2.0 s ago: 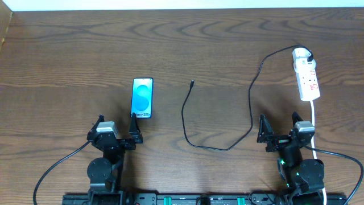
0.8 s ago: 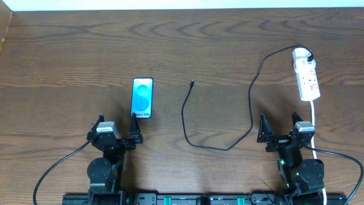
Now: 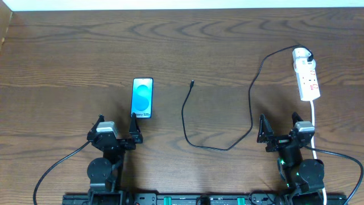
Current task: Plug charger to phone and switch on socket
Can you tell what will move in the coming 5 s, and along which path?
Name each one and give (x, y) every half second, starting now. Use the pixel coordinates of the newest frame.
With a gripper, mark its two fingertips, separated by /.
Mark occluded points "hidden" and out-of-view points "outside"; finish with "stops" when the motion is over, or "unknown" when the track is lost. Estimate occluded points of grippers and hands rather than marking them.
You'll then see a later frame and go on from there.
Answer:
robot's left gripper: (102, 119)/(133, 117) (102, 119)/(133, 117) (102, 119)/(132, 117) (106, 120)/(135, 118) (107, 103)/(137, 103) (112, 89)/(141, 88) (116, 76)/(145, 74) (124, 74)/(151, 71) (128, 77)/(153, 74) (132, 92)/(157, 91) (133, 97)/(157, 96)

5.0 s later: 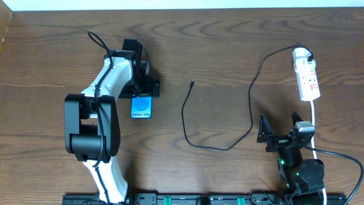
blue-screen phone: (142, 98) (142, 98) (142, 98) (140, 98) (140, 97) (141, 96) (150, 97) (158, 91) (164, 82) (166, 78) (168, 73)
robot's left gripper: (133, 97)/(157, 96) (132, 99)/(156, 98) (131, 100)/(155, 99) (132, 99)/(152, 99) (133, 99)/(151, 99) (133, 96)/(151, 94) (144, 99)/(161, 94) (154, 99)/(169, 90) (160, 87)/(170, 75) (164, 86)/(172, 73) (165, 77)/(172, 62)

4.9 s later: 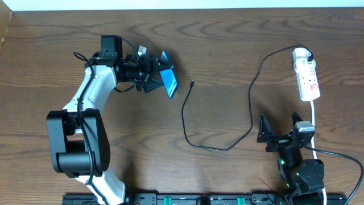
blue-screen phone: (168, 75) (168, 68) (168, 63) (168, 59) stops
robot's left gripper: (165, 79)/(172, 65) (166, 74)/(171, 58) (166, 70)/(171, 53) (166, 67)/(170, 51) (166, 65)/(170, 48) (167, 64)/(169, 47) (166, 65)/(168, 46) stops
robot's right gripper: (268, 117)/(297, 115) (269, 116)/(298, 114) (260, 119)/(286, 115) (254, 103)/(279, 98) (243, 82)/(267, 79) (237, 68)/(259, 65) (215, 65)/(234, 66) (215, 65)/(235, 69) (216, 64)/(236, 69) (214, 61)/(233, 65) (190, 62)/(208, 62)

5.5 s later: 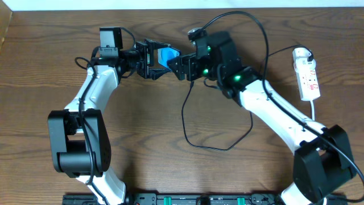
blue-screen phone: (169, 59) (169, 59) (169, 59) (169, 58) (172, 55) (179, 49) (181, 45) (178, 42) (167, 40) (150, 40) (134, 41)
robot's left gripper: (169, 66)/(169, 46) (169, 66)/(169, 46) (169, 66)/(169, 46) (169, 66)/(169, 46) (170, 70)/(170, 41) (168, 66)/(170, 44) (172, 50)/(174, 34) (175, 40)/(175, 34) (174, 36)/(174, 35) (158, 33)/(158, 32) (128, 37)/(128, 36)
robot's right gripper: (167, 63)/(184, 58) (165, 61)/(176, 58) (168, 58)/(174, 57) (172, 57)/(172, 57) (180, 49)/(180, 49) (192, 44)/(192, 44) (183, 42)/(183, 42) (182, 41)/(182, 41) (181, 38)/(181, 46) (195, 38)/(210, 53) (201, 75)/(216, 79)

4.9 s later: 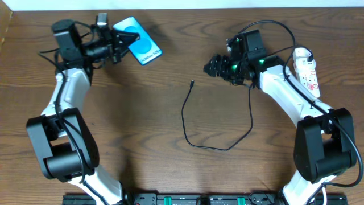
blue-screen phone: (137, 40) (124, 41) (113, 42) (113, 42) (113, 42) (113, 42) (113, 42) (113, 42) (114, 41) (118, 39) (131, 37)
black charger cable: (239, 102) (239, 102) (239, 102) (239, 102) (239, 103) (247, 103) (254, 103) (253, 104) (250, 104) (244, 98) (236, 96)
robot's left gripper: (137, 36)/(137, 36) (113, 37)/(113, 37) (113, 37)/(113, 37) (113, 37)/(113, 37) (113, 37)/(113, 37) (113, 37)/(113, 36) (113, 37)/(113, 36) (113, 37)/(113, 36) (113, 37)/(113, 36) (113, 37)/(113, 36) (141, 32)/(141, 32)
robot's right gripper: (204, 70)/(219, 76) (181, 66)/(196, 67) (182, 83)/(188, 84) (187, 91)/(192, 92) (185, 87)/(185, 87) (186, 90)/(186, 90) (206, 89)/(206, 89) (202, 95)/(210, 94) (202, 94)/(202, 94) (193, 66)/(193, 66) (182, 75)/(182, 75)

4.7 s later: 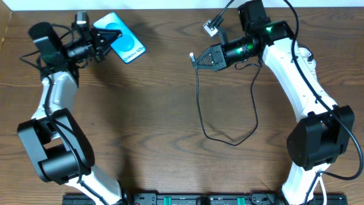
blue-screen phone: (119, 38) (139, 37) (141, 37) (143, 37) (143, 36) (143, 36) (143, 36) (143, 36) (143, 36) (144, 35) (146, 35)
black charger cable: (241, 95) (232, 97) (230, 97) (229, 97) (227, 96) (226, 94) stops
robot's left gripper: (122, 33)/(122, 33) (142, 33)/(142, 32) (144, 33)/(144, 33) stops
robot's right gripper: (195, 65)/(195, 65) (170, 78)/(170, 78) (165, 80)/(165, 80) (165, 80)/(165, 80) (160, 77)/(160, 77) (159, 75)/(159, 75) (160, 74)/(160, 74) stops

